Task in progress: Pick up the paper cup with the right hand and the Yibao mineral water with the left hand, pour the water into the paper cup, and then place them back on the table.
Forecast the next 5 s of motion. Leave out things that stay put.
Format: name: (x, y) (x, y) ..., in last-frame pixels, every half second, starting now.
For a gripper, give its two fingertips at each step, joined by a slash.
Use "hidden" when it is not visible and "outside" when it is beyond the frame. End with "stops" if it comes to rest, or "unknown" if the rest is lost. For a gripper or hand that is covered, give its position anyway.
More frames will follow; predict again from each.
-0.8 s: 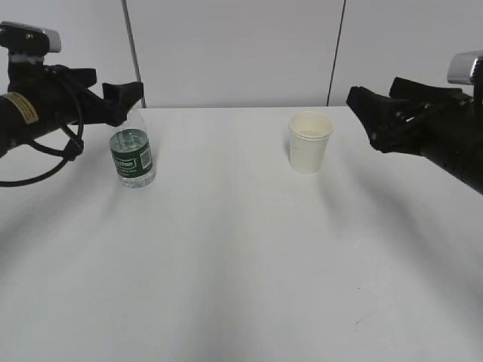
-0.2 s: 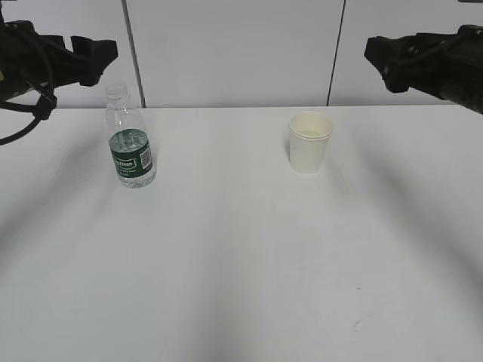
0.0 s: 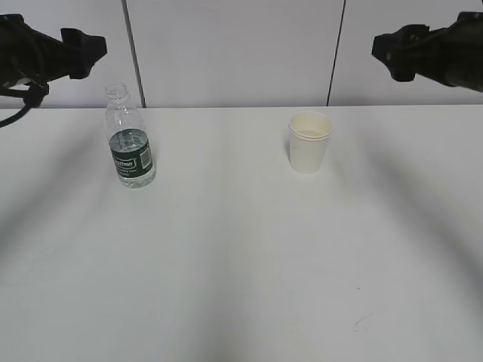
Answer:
robot's left gripper: (61, 44)/(97, 45) (27, 51)/(68, 49) (11, 68)/(56, 65) (4, 109)/(50, 108) outside/(31, 127) outside/(30, 124) outside outside outside stops
robot's right gripper: (376, 46)/(419, 44) outside outside (448, 42)/outside (458, 87)/outside (464, 83)/outside outside outside outside stops

